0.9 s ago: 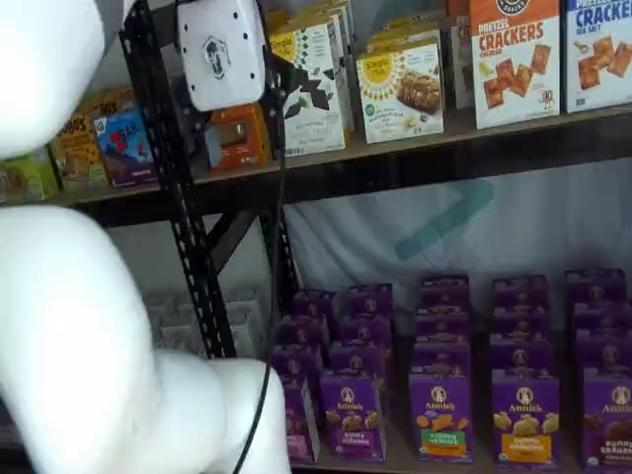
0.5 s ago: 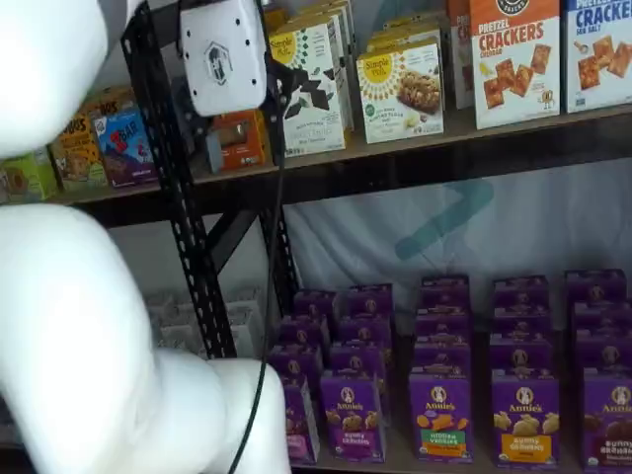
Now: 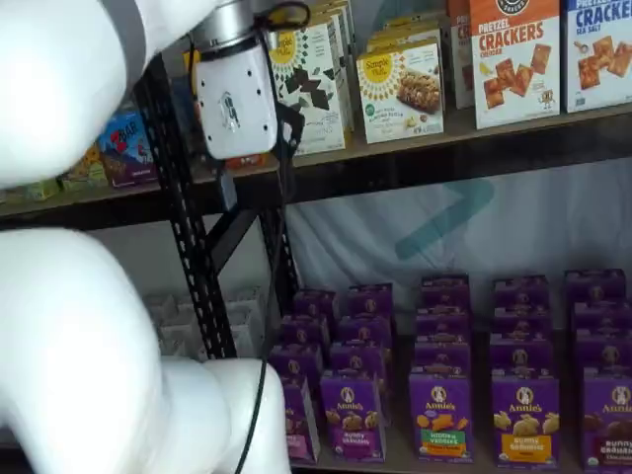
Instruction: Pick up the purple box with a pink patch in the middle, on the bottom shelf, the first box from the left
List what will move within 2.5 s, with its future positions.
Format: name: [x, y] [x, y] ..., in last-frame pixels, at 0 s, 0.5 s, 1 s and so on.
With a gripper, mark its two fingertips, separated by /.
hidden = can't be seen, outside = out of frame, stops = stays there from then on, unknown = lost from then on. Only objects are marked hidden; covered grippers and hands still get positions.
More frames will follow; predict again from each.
gripper: [232, 201]/[286, 195] [239, 252]/[289, 250] [238, 303]/[285, 304] [245, 345]/[287, 346] [256, 378]/[296, 380] [264, 393]/[302, 393]

